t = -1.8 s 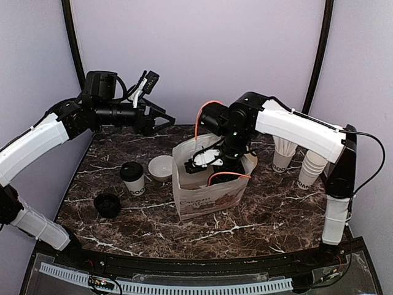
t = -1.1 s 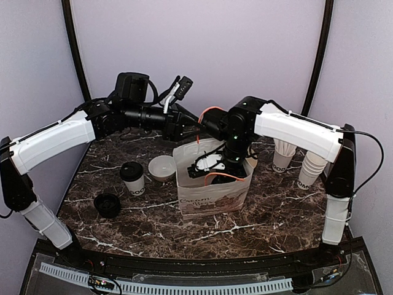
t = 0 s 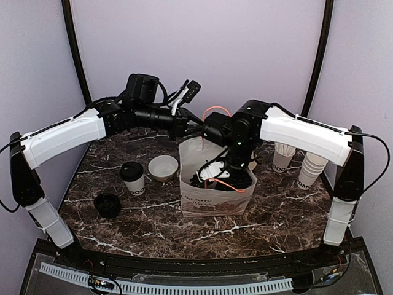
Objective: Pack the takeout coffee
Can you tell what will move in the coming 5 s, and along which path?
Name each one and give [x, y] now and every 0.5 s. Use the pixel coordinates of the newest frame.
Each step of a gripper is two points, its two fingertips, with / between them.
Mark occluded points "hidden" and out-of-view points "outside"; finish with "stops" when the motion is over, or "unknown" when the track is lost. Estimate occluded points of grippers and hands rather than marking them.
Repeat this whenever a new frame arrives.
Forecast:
white paper bag with orange handles: [217, 179] [216, 178] [216, 178] [216, 178] [216, 178] [216, 178] [216, 178] [216, 178] [218, 176] [224, 179] [224, 198]
white coffee cup with black lid: [133, 179] [133, 179] [133, 179] [133, 179] [133, 179] [132, 179] [131, 168] [143, 136] [179, 119] [207, 159] [212, 183]
white coffee cup with black lid: hidden hidden hidden hidden hidden hidden hidden hidden hidden [240, 185] [240, 193]
robot's left gripper: [206, 127]/[206, 127] [204, 119]/[209, 126] [138, 117]/[155, 123] [127, 155]/[148, 163] [122, 159]/[142, 166] [122, 167]/[139, 173] [123, 165]/[139, 169] [118, 130]/[135, 131] [157, 103]/[170, 107] [189, 144]/[202, 165] [198, 165]/[207, 194]
robot's right gripper: [229, 203]/[222, 186] [224, 176]/[217, 153] [229, 142]/[224, 116] [248, 121]/[250, 95] [252, 125]/[254, 100] [250, 126]/[252, 101] [251, 109]/[255, 89] [234, 133]/[232, 119] [233, 126]/[233, 125] [233, 141]/[233, 140] [235, 158]/[235, 157]

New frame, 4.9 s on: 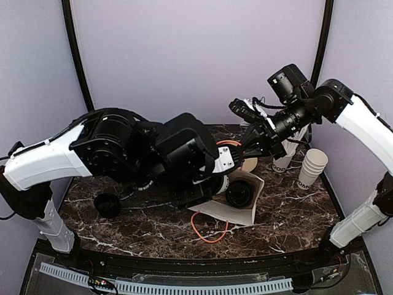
white paper bag with orange handles: [224, 197] [224, 204] [225, 206] [224, 207] [224, 208] [222, 207] [222, 205] [224, 201] [225, 194] [224, 197] [220, 201]
white coffee cup with black lid: [239, 192] [240, 199] [240, 202] [239, 204] [238, 204] [237, 204] [237, 203] [238, 199] [239, 195] [239, 195] [236, 197]
robot's left gripper: [198, 162]/[208, 191] [209, 176]/[210, 205] [213, 189]/[210, 216] [209, 184]/[205, 209] [212, 183]/[206, 207] [210, 182]/[204, 204] [212, 182]/[206, 204] [210, 181]/[205, 202] stops
robot's right gripper: [234, 157]/[234, 157] [235, 167]/[235, 167] [234, 174]/[233, 173] [233, 177]/[232, 177] [232, 177]/[232, 176] [227, 175]/[227, 174] [223, 174]/[222, 173] [234, 163]/[224, 150] [247, 137]/[248, 129] [231, 162]/[234, 158] [221, 177]/[224, 172]

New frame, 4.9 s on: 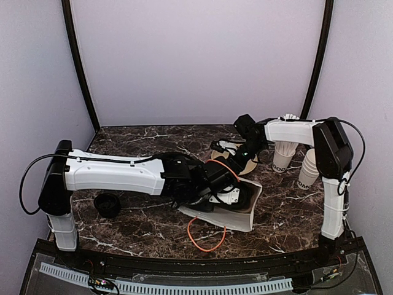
white paper bag with orange handles: [221, 202] [216, 201] [209, 205] [208, 209] [220, 197] [223, 193] [224, 195] [224, 197] [224, 195] [226, 190] [225, 188]
white coffee cup with black lid: [238, 197] [233, 199] [229, 205] [227, 213] [233, 205] [235, 203] [235, 203] hidden [238, 205] hidden hidden
robot's left gripper: [210, 178]/[207, 199] [205, 179]/[202, 201] [201, 183]/[198, 205] [201, 190]/[198, 213] [206, 188]/[203, 209] [209, 186]/[207, 206] [210, 189]/[209, 209] [211, 189]/[210, 209] [211, 174]/[212, 200] [215, 154]/[219, 182] [207, 114]/[218, 143]
robot's right gripper: [222, 176]/[225, 171] [219, 183]/[222, 177] [213, 193]/[215, 189] [218, 194]/[219, 189] [235, 162]/[236, 155] [249, 164]/[249, 157] [251, 162]/[251, 154] [251, 157]/[251, 149] [251, 155]/[251, 146] [252, 145]/[252, 137] [266, 149]/[259, 132]

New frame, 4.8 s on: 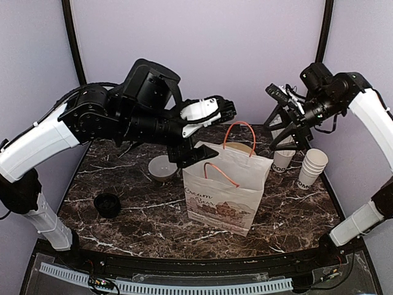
white paper bag with orange handles: [226, 187] [222, 190] [213, 211] [209, 221] [217, 203] [225, 187] stops
white coffee cup with black lid: hidden [208, 199] [203, 209] [200, 214] hidden hidden hidden hidden hidden hidden hidden
white coffee cup with black lid: hidden [236, 206] [234, 216] [232, 222] hidden hidden hidden hidden hidden hidden hidden
robot's left gripper: [208, 124]/[216, 154] [173, 87]/[193, 113] [131, 67]/[157, 84] [128, 76]/[154, 93] [126, 78]/[152, 94] [136, 95]/[160, 108] [134, 107]/[152, 112] [132, 114]/[149, 119] stops
robot's right gripper: [269, 148]/[262, 130] [240, 142]/[240, 142] [228, 189]/[228, 188] [223, 227]/[223, 226] [229, 172]/[228, 170] [250, 148]/[248, 132] [296, 129]/[302, 127] [298, 127]/[305, 126] [296, 130]/[300, 130] [299, 123]/[299, 123] [301, 119]/[301, 119]

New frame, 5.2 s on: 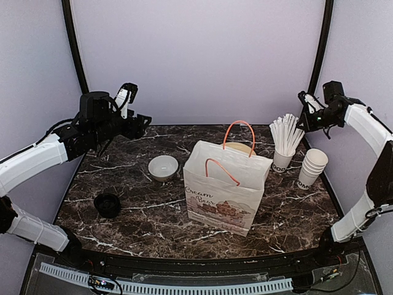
white paper-wrapped straw: [294, 144] [296, 137] [297, 135] [300, 129] [311, 105] [305, 81] [262, 90] [236, 107] [230, 164] [241, 182] [246, 187]
robot's left gripper: [133, 113]/[150, 119] [134, 113]/[151, 120] [135, 114]/[151, 121] [135, 114]/[152, 121] [135, 114]/[151, 121] [135, 116]/[152, 124] [134, 116]/[150, 124] [135, 118]/[151, 127] [136, 120]/[152, 130] stops
robot's right gripper: [297, 126]/[298, 126] [304, 108]/[312, 107] [302, 114]/[311, 114] [306, 114]/[307, 114] [319, 83]/[320, 83] [319, 54]/[319, 53] [292, 60]/[292, 60] [267, 68]/[267, 68] [231, 140]/[227, 130] [271, 104]/[275, 98] [292, 127]/[301, 123]

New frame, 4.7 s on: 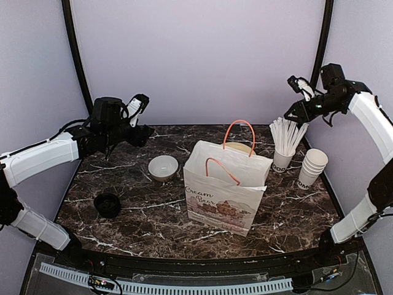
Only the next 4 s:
white paper-wrapped straw: [290, 141] [292, 136] [295, 130] [293, 125] [272, 125] [250, 125] [243, 140] [236, 156] [232, 168]
robot's right gripper: [284, 116]/[292, 113] [293, 126]/[301, 123] [296, 127]/[296, 126] [310, 86]/[311, 86] [303, 66]/[303, 66] [277, 79]/[277, 79] [240, 120]/[240, 119] [232, 139]/[229, 121] [269, 110]/[282, 99]

